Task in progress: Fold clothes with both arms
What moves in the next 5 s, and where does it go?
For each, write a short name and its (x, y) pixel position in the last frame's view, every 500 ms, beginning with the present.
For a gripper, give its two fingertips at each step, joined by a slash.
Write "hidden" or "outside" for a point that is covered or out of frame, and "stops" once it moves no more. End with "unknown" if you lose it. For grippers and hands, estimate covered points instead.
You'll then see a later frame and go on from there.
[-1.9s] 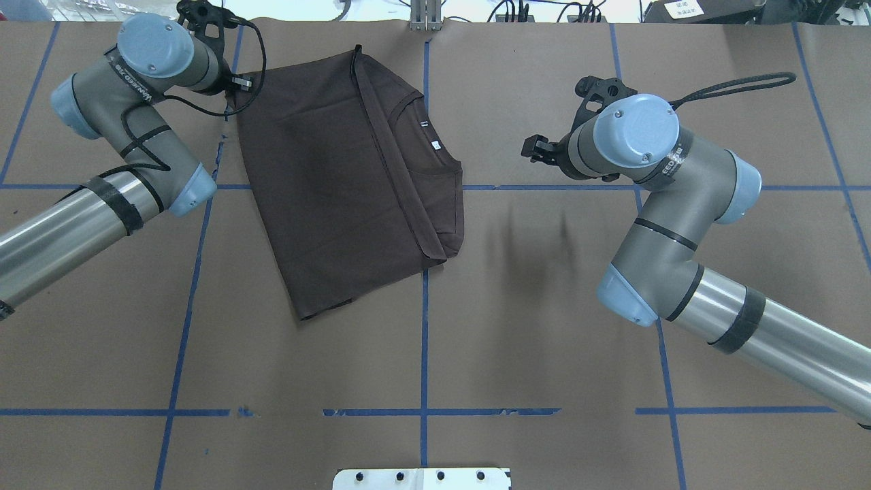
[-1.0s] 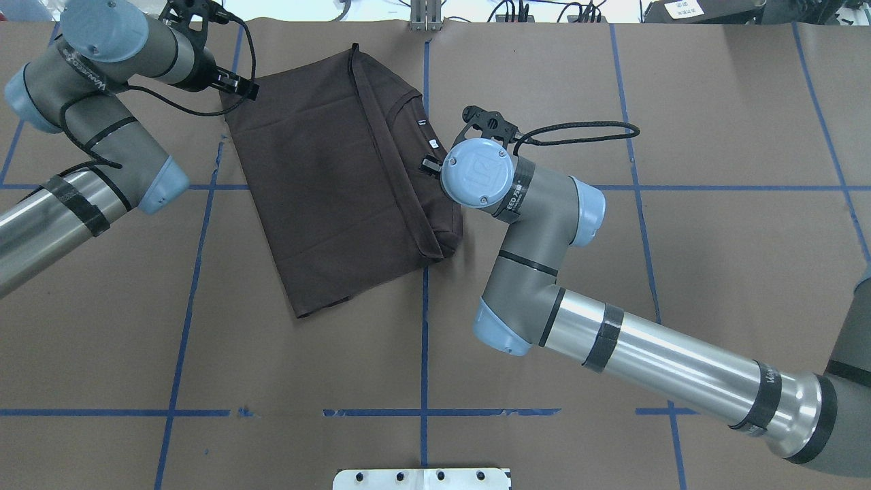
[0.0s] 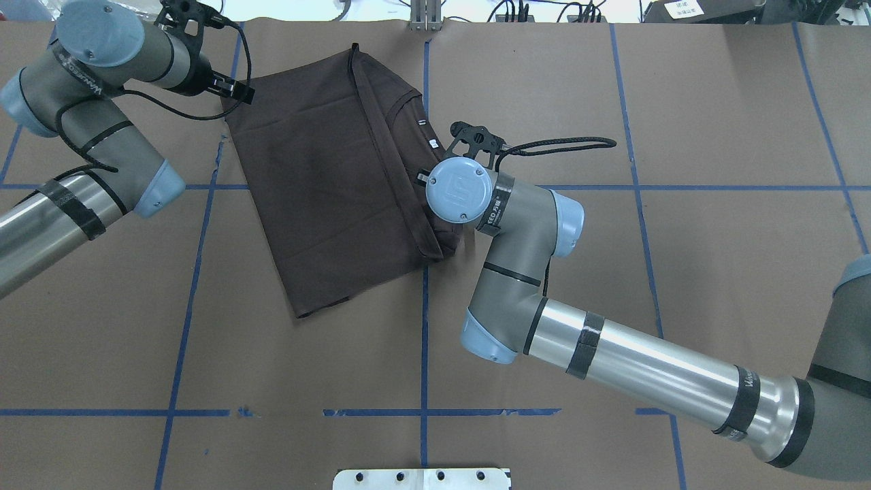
dark brown T-shirt: (344, 181) (344, 181) (345, 182) (359, 199) (396, 233) (430, 261) (436, 265) stops
robot's left gripper: (206, 81)/(249, 98) (204, 82)/(248, 99) (204, 83)/(247, 100) (211, 84)/(254, 101) (225, 91)/(268, 106) (230, 96)/(274, 109) (231, 96)/(275, 109) (232, 97)/(275, 111) (229, 100)/(273, 113) stops
robot's right gripper: (444, 189)/(465, 198) (445, 193)/(461, 199) (451, 199)/(452, 200) (458, 220)/(458, 220) (504, 294)/(505, 295) (535, 322)/(542, 324) (514, 335)/(557, 335) (491, 371)/(542, 359) (487, 393)/(527, 380) (486, 392)/(518, 382) (494, 385)/(505, 382)

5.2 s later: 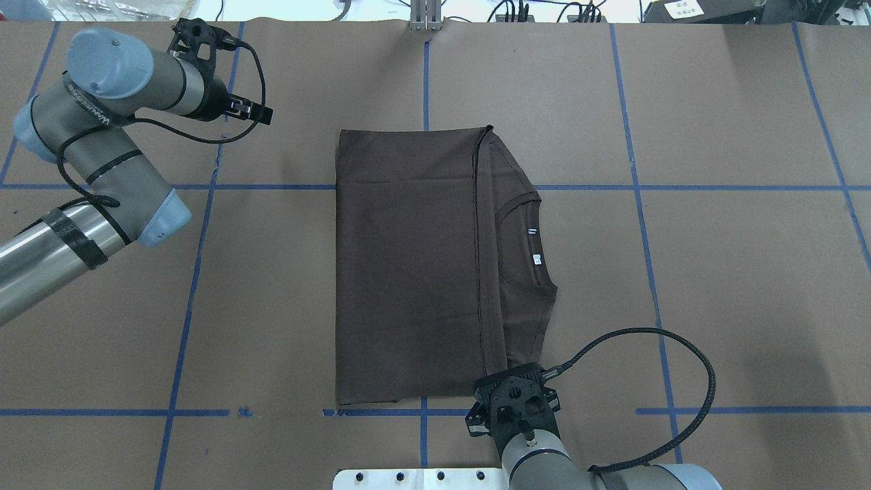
robot's left gripper: (226, 105)/(269, 118) (226, 105)/(269, 119) (228, 107)/(270, 121) (229, 109)/(272, 123) (237, 107)/(280, 120) (270, 176)/(314, 179) (310, 288)/(358, 287) (339, 375)/(378, 360) (353, 416)/(379, 403) stops
robot's right gripper: (495, 383)/(504, 380) (499, 376)/(500, 375) (526, 379)/(527, 379) (542, 397)/(546, 396) (524, 388)/(564, 384) (538, 362)/(592, 362) (554, 326)/(607, 331) (556, 320)/(608, 326) stops

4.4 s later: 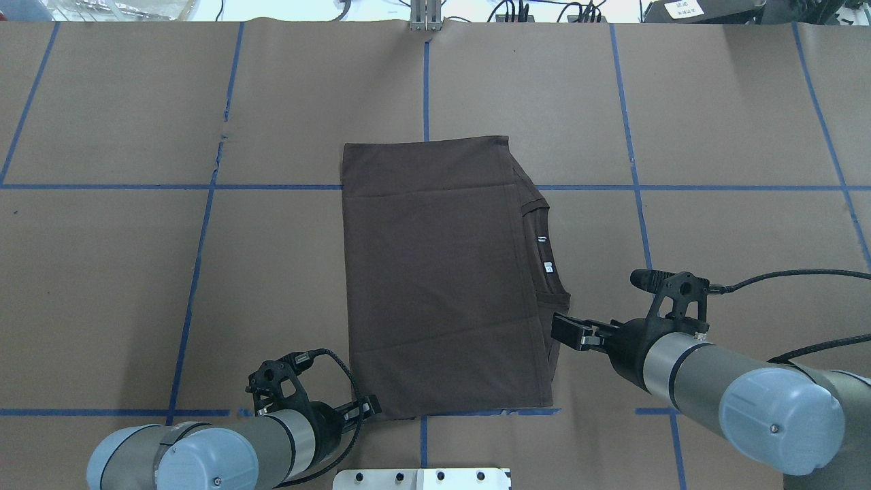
robot's left gripper: (351, 418)/(377, 405) (351, 419)/(376, 408) (356, 419)/(375, 410) (361, 416)/(374, 410) (372, 410)/(373, 409) (391, 408)/(391, 407) stops
robot's right gripper: (556, 319)/(609, 325) (557, 318)/(609, 325) (557, 318)/(610, 325) (557, 318)/(610, 325) (552, 319)/(604, 326) (529, 314)/(579, 329) (527, 326)/(573, 341) (530, 336)/(572, 349) (532, 351)/(566, 362) (533, 356)/(566, 367) (534, 361)/(564, 371)

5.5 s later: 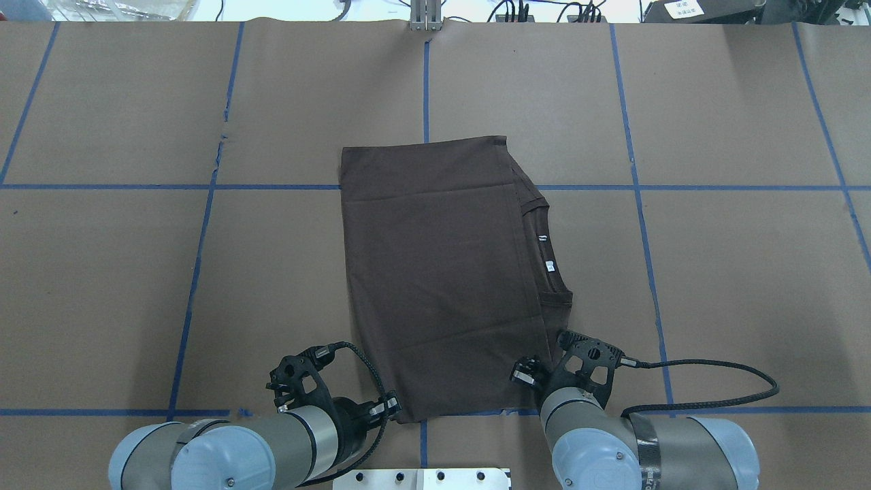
dark brown T-shirt: (450, 278) (450, 278) (450, 278) (449, 283) (441, 299) (433, 300) (431, 287) (429, 273) stops
robot's left gripper: (393, 407)/(394, 407) (393, 407)/(394, 406) (395, 407)/(395, 406) (387, 400)/(388, 400) (342, 410)/(343, 409) (341, 302)/(342, 302) (339, 230)/(340, 230) (331, 201)/(332, 201) (327, 202)/(335, 201) (307, 208)/(356, 205) (305, 207)/(354, 204)
robot's right gripper: (535, 361)/(558, 369) (538, 362)/(551, 366) (542, 363)/(545, 364) (539, 359)/(541, 360) (546, 371)/(549, 372) (519, 312)/(522, 313) (500, 243)/(502, 244) (492, 217)/(494, 219) (489, 214)/(500, 218) (457, 220)/(501, 232) (441, 259)/(491, 261)

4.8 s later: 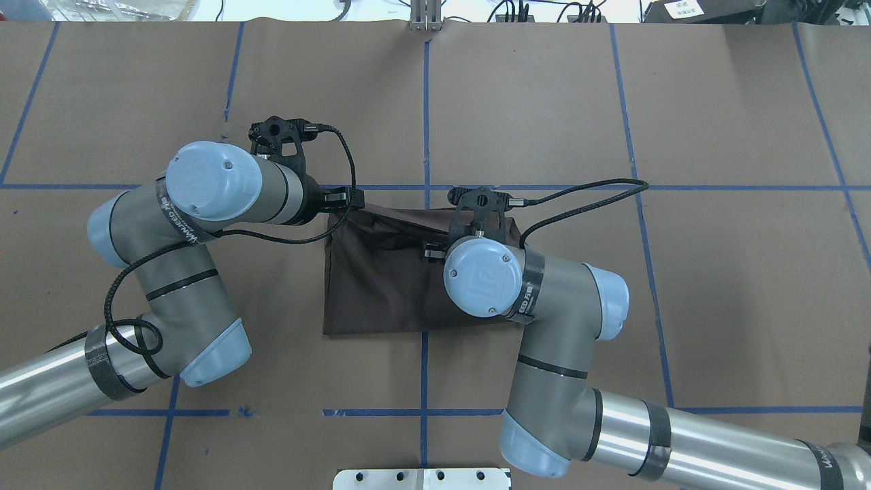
robot's left gripper: (305, 207)/(355, 204) (304, 206)/(354, 203) (299, 208)/(349, 205) (296, 209)/(346, 206) (298, 215)/(348, 212) (315, 213)/(363, 210) (300, 196)/(347, 194) (254, 147)/(301, 151) (245, 126)/(293, 133) (138, 110)/(189, 129) outside
robot's right gripper: (442, 248)/(492, 254) (446, 261)/(495, 260) (457, 233)/(505, 232) (470, 165)/(515, 168) (485, 107)/(532, 113) (497, 103)/(545, 107) (502, 105)/(550, 109) (505, 107)/(553, 111) (521, 101)/(571, 106) (678, 109)/(732, 101) (853, 182)/outside

